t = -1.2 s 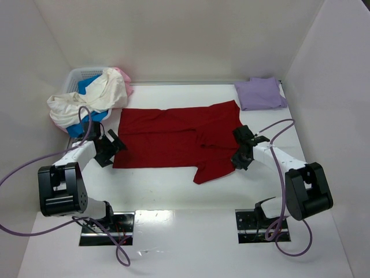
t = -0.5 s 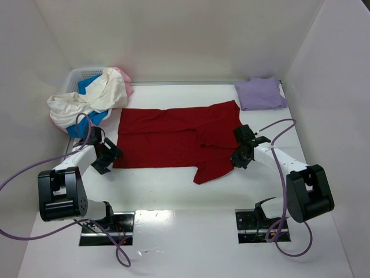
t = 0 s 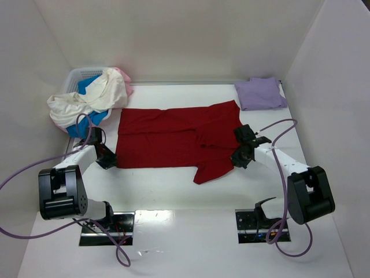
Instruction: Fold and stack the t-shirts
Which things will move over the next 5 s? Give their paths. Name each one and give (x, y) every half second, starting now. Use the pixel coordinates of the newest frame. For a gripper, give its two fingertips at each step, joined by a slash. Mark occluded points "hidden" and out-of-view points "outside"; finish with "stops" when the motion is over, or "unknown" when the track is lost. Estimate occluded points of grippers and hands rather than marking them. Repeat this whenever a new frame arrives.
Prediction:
red t-shirt: (183, 138) (185, 135) (186, 128) (184, 124) stops
robot's left gripper: (116, 164)/(116, 164) (112, 147)/(112, 147) (112, 130)/(112, 130) (113, 123)/(113, 123) (116, 119)/(116, 119) (119, 115)/(119, 115) (118, 110)/(131, 102) (150, 109)/(166, 108) (158, 118)/(173, 120) (159, 128)/(174, 131) (159, 130)/(173, 132)
robot's right gripper: (234, 164)/(234, 164) (239, 153)/(239, 153) (237, 130)/(237, 130) (235, 117)/(235, 117) (236, 112)/(236, 112) (233, 114)/(234, 115) (231, 110)/(238, 116) (223, 119)/(231, 125) (217, 132)/(225, 137) (220, 133)/(220, 133) (217, 113)/(217, 113)

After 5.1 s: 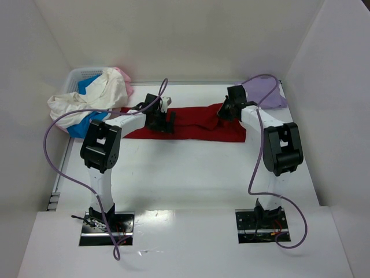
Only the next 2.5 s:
robot's right gripper: (218, 116)/(218, 116) (212, 103)/(212, 104) (210, 99)/(219, 104) (214, 121)/(215, 121) (207, 123)/(208, 123) (205, 116)/(206, 116)

